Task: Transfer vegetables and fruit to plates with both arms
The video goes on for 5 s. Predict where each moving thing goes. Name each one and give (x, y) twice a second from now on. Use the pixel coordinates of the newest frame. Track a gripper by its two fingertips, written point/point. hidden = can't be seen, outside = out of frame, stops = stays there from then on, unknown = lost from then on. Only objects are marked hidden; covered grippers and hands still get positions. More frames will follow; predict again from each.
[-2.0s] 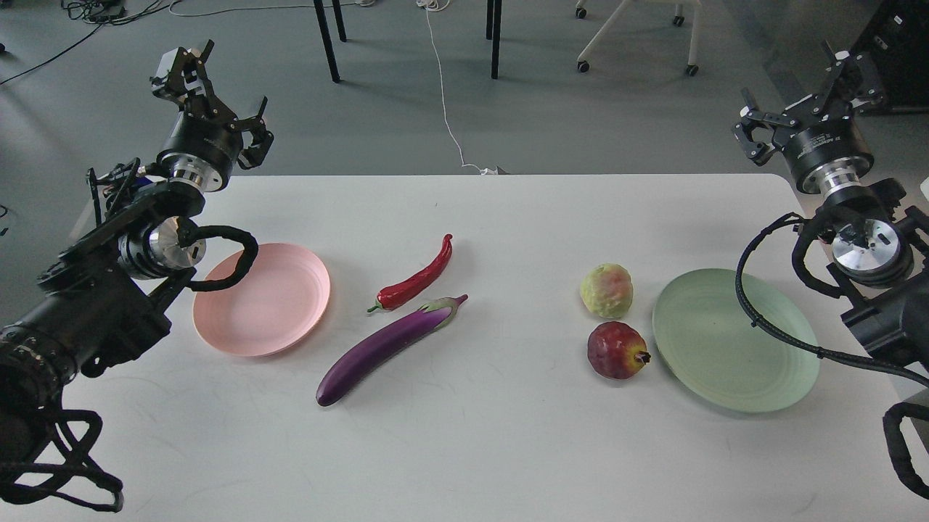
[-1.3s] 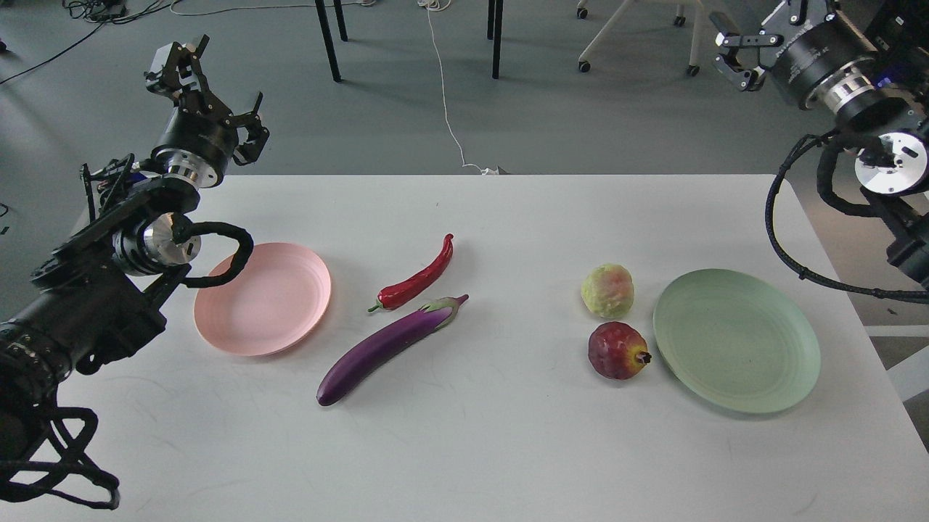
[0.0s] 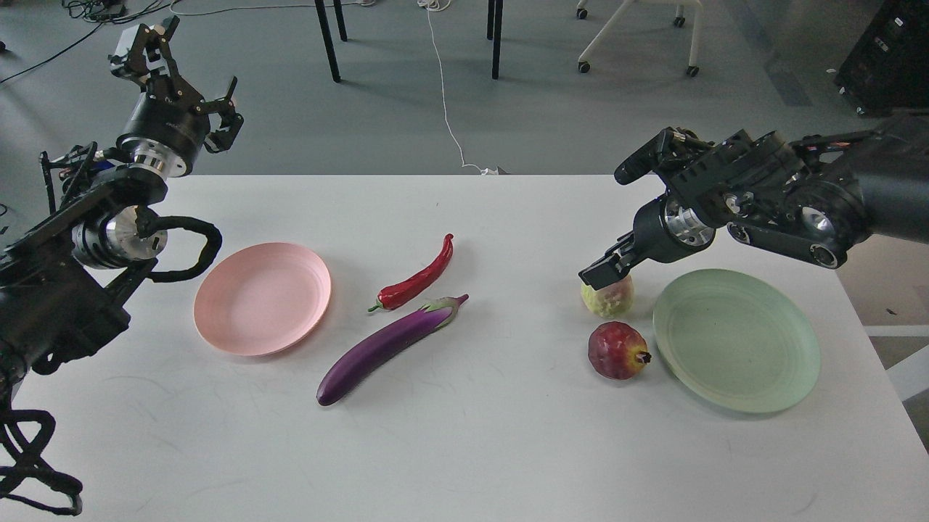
yellow-green peach: (607, 291) (609, 293) (633, 269) (729, 285) (759, 306) (749, 304) stops
dark red pomegranate: (618, 351) (618, 351) (618, 351) (618, 351) (618, 351) (618, 351) (618, 351) (652, 306) (733, 348) (755, 368) (756, 368)
robot's left gripper: (177, 23)/(234, 77) (169, 21)/(227, 75) (152, 15)/(212, 70) (149, 16)/(209, 71) (145, 16)/(204, 72) (141, 14)/(201, 69) (141, 14)/(201, 70) (138, 17)/(198, 72) (142, 23)/(201, 77) (161, 31)/(214, 87) (300, 36)/(299, 87)
robot's right gripper: (590, 278)/(626, 248) (587, 302)/(616, 271) (612, 276)/(634, 257) (734, 297)/(764, 281) (733, 301)/(780, 277) (610, 286)/(650, 261) (603, 354)/(629, 333) (619, 312)/(642, 293) (716, 358)/(754, 324) (669, 247)/(714, 242) (646, 71)/(666, 113)

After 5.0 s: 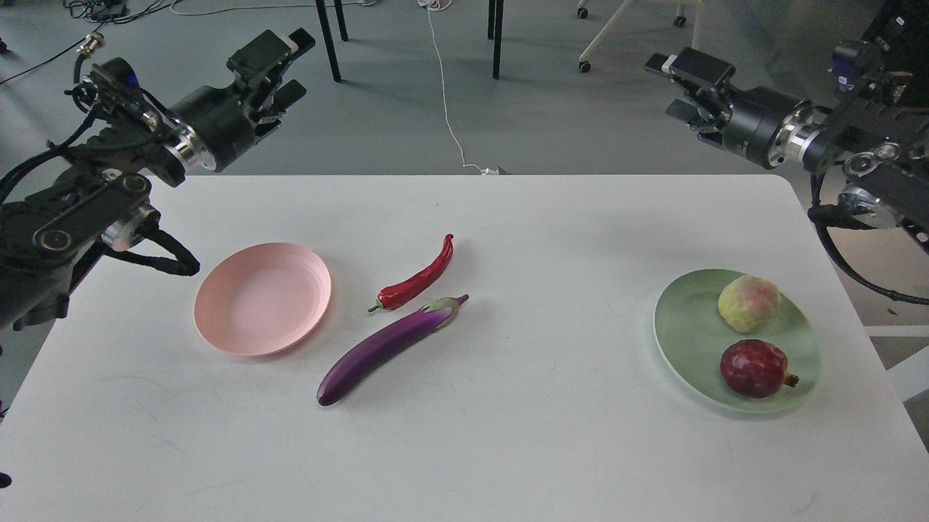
purple eggplant: (388, 347) (388, 347) (387, 346) (376, 334) (321, 284) (255, 283) (224, 281) (231, 286) stops
robot's left gripper: (309, 41)/(305, 90) (433, 224)/(399, 197) (450, 325)/(428, 294) (412, 339)/(404, 327) (330, 258)/(324, 252) (252, 270)/(237, 261) (263, 274)/(232, 256) (403, 225)/(376, 202) (439, 296)/(418, 273) (424, 297)/(409, 283) (415, 287)/(411, 284)
robot's right gripper: (650, 61)/(668, 105) outside/(704, 45) (781, 93)/(724, 142) (784, 102)/(727, 150) (806, 93)/(747, 142) (799, 91)/(741, 140) (804, 93)/(745, 142) (816, 92)/(756, 141) (832, 82)/(769, 132) stops

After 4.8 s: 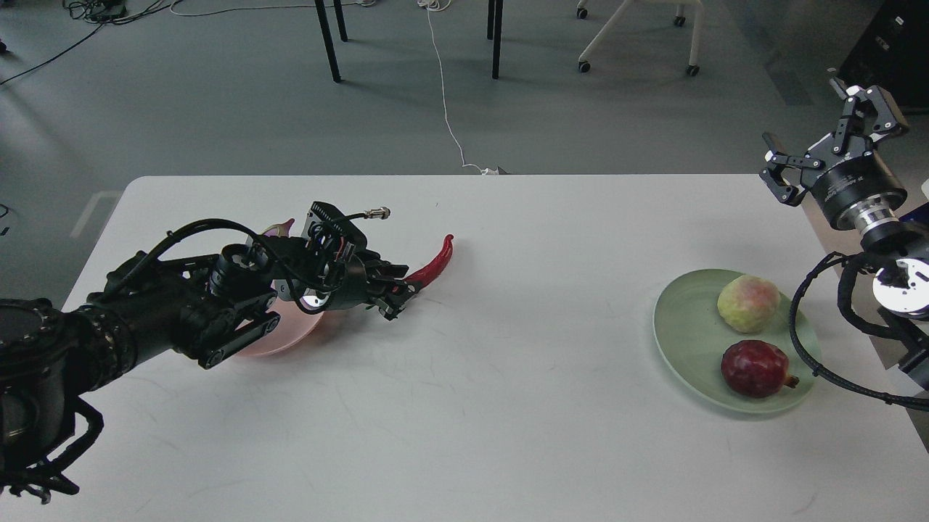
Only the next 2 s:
red chili pepper: (417, 280) (428, 247) (297, 292) (286, 309) (286, 309)
robot's left gripper: (414, 290)/(407, 283) (417, 263)/(413, 258) (290, 309)/(280, 299) (293, 303)/(258, 276) (270, 43)/(261, 86)
robot's right gripper: (832, 82)/(769, 132) (828, 83)/(766, 132) (819, 86)/(758, 135) (825, 81)/(763, 131) (866, 29)/(791, 80)

